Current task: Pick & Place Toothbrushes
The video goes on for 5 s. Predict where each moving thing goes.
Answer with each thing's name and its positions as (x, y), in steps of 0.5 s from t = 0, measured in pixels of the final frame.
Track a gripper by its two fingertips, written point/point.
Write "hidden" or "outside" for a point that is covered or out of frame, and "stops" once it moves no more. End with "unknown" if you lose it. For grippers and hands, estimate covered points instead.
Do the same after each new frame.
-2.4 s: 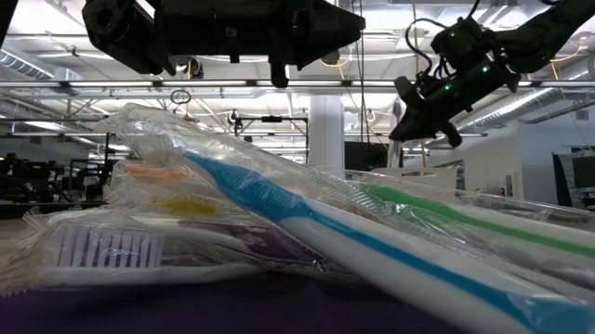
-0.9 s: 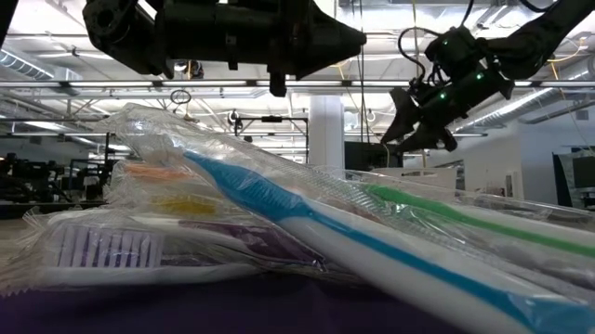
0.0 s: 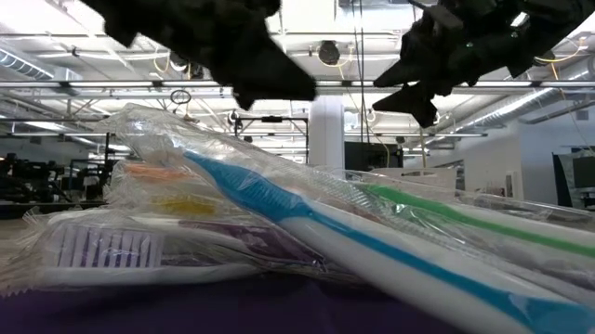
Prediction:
wrapped dark blue toothbrush: hidden hidden hidden hidden hidden hidden (317, 141) (329, 88) (338, 53) (345, 24) (347, 16)
robot's left gripper: (313, 95)/(313, 88) (275, 127)/(272, 122) (248, 155)/(239, 148) (234, 219)/(221, 223) (230, 236)/(221, 242) (233, 230)/(231, 230) (277, 150)/(278, 149) (297, 115)/(298, 114) (325, 61)/(327, 59) (331, 41)/(332, 38) (330, 41)/(333, 38)
robot's right gripper: (376, 83)/(376, 104) (383, 72)/(379, 96) (383, 71)/(380, 94) (384, 72)/(380, 94) (384, 72)/(380, 95) (384, 73)/(380, 96) (385, 73)/(381, 96) (380, 61)/(375, 85) (371, 25)/(364, 50) outside/(359, 23) outside

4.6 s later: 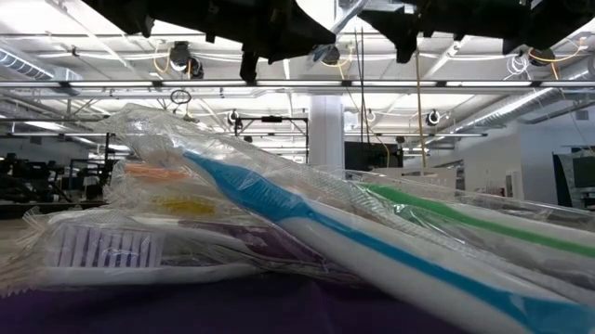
wrapped dark blue toothbrush: (346, 19) (348, 15) (345, 22) (354, 73) (345, 77) (328, 78) (314, 77) (307, 88) (301, 98) hidden hidden
robot's left gripper: (331, 41)/(332, 38) (331, 41)/(333, 38) (327, 48)/(335, 36) (322, 59)/(334, 47) (324, 73)/(335, 59) (323, 83)/(334, 70) (328, 86)/(331, 83) (328, 86)/(329, 84) (317, 97)/(319, 95) (292, 131)/(294, 130) (279, 143)/(281, 142)
robot's right gripper: outside/(360, 12) outside (362, 1)/(362, 1) (362, 38)/(362, 39) (351, 38)/(351, 39) (324, 43)/(324, 44) (320, 40)/(320, 40) (323, 45)/(324, 52) (337, 66)/(338, 79) (347, 41)/(343, 58) (340, 61)/(338, 74)

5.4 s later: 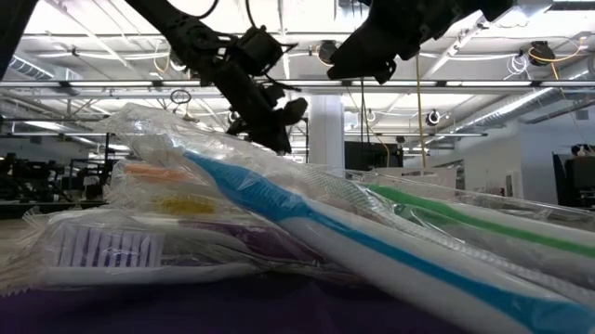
robot's left gripper: (287, 153)/(289, 152) (284, 179)/(288, 179) (280, 179)/(292, 177) (295, 165)/(304, 159) (281, 166)/(284, 157) (253, 158)/(246, 152) (222, 198)/(207, 197) (219, 246)/(206, 250) (221, 243)/(218, 244) (238, 207)/(237, 207) (246, 154)/(247, 154)
robot's right gripper: (334, 61)/(332, 74) (335, 63)/(333, 76) (338, 75)/(336, 88) (344, 79)/(341, 92) stops

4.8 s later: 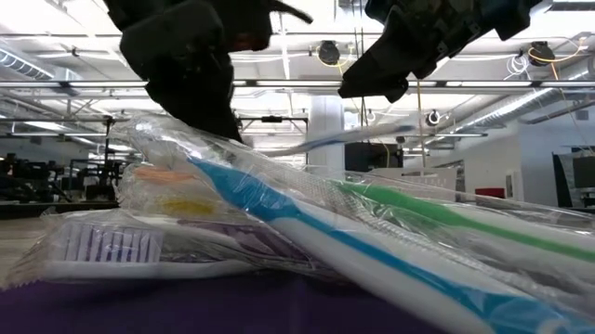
wrapped blue and white toothbrush: (324, 142) (283, 142) (288, 109) (293, 77) (297, 45) (297, 33) (297, 22) (299, 14) (306, 20) (316, 32) (340, 59)
robot's left gripper: (246, 165)/(246, 165) (220, 160)/(221, 161) (218, 96)/(220, 96) (256, 69)/(258, 68) (265, 74)/(267, 73) (273, 52)/(274, 50) (282, 45)/(283, 42) (283, 48)/(283, 45) (282, 52)/(284, 45) (278, 64)/(281, 59) (278, 63)/(281, 58)
robot's right gripper: (346, 78)/(343, 92) (340, 67)/(337, 80) (333, 59)/(331, 73) (322, 30)/(320, 47) (322, 28)/(320, 44) (318, 15)/(316, 32) outside/(311, 15) outside outside (332, 12)/(333, 15) (346, 47)/(347, 49)

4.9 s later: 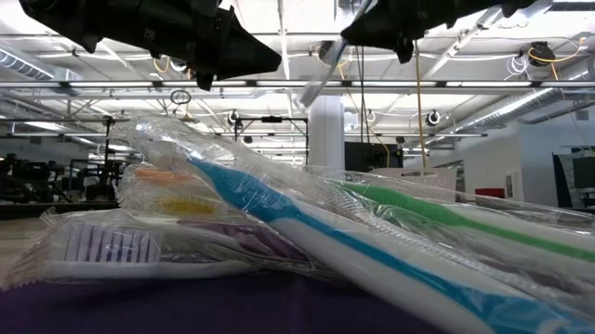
wrapped blue and white toothbrush: (337, 52) (349, 86) (324, 104) (305, 98) (299, 128) (297, 142) (294, 155) (292, 161) hidden hidden hidden
robot's left gripper: (278, 63)/(281, 58) (275, 67)/(278, 62) (275, 83)/(279, 79) (272, 108)/(280, 100) (276, 100)/(283, 89) (276, 99)/(284, 88) (276, 99)/(284, 88) (276, 99)/(284, 88) (275, 103)/(282, 92) (273, 106)/(281, 96) (270, 113)/(278, 104)
robot's right gripper: (346, 37)/(347, 40) (352, 79)/(354, 81) (326, 96)/(327, 98) (310, 88)/(311, 90) (304, 122)/(305, 124) (302, 141)/(303, 143) (300, 144)/(301, 146) (295, 153)/(300, 158) (297, 147)/(308, 155) (297, 135)/(308, 145) (279, 125)/(284, 141)

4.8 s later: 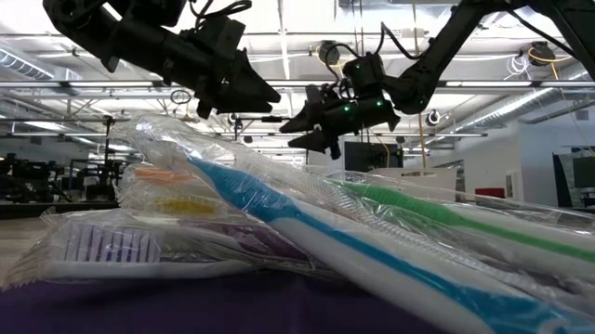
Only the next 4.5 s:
wrapped orange toothbrush with yellow bristles: hidden hidden hidden hidden hidden hidden hidden (428, 148) (358, 113) (303, 85)
wrapped turquoise toothbrush: (366, 249) (366, 249) (366, 249) (366, 249) (366, 249) (366, 249) (365, 249) (351, 251) (306, 265) (270, 276)
wrapped green toothbrush: (456, 220) (456, 220) (456, 220) (456, 220) (454, 219) (450, 216) (443, 205) (437, 196) (429, 238) (423, 271)
robot's left gripper: (272, 108)/(280, 98) (272, 109)/(279, 100) (272, 97)/(277, 85) (273, 90)/(277, 77) (271, 87)/(275, 71) (271, 88)/(274, 73) (271, 88)/(274, 73) (271, 88)/(274, 73) (276, 71)/(280, 54) (274, 72)/(273, 47)
robot's right gripper: (285, 128)/(292, 141) (286, 126)/(288, 143) (330, 131)/(322, 154) (400, 147)/(374, 166) (427, 174)/(398, 183) (432, 225)/(403, 223) (425, 218)/(423, 218) (401, 111)/(401, 111) (382, 79)/(382, 79) (372, 85)/(372, 85)

